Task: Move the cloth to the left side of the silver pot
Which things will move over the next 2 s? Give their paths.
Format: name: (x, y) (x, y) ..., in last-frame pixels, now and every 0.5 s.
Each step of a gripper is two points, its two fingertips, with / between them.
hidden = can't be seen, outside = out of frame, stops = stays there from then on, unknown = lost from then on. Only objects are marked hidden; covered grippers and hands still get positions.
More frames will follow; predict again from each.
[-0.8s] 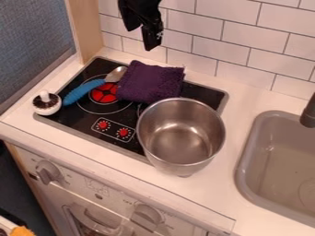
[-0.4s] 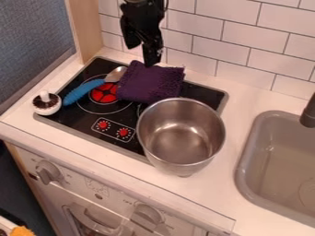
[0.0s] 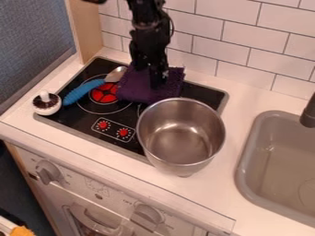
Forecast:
purple cloth: (151, 83) (147, 87) (130, 100) (114, 113) (97, 126)
black robot gripper: (139, 69)/(156, 88) (134, 79)/(153, 96) (117, 93)/(137, 110) (99, 106)/(120, 123) (82, 119)/(104, 137)

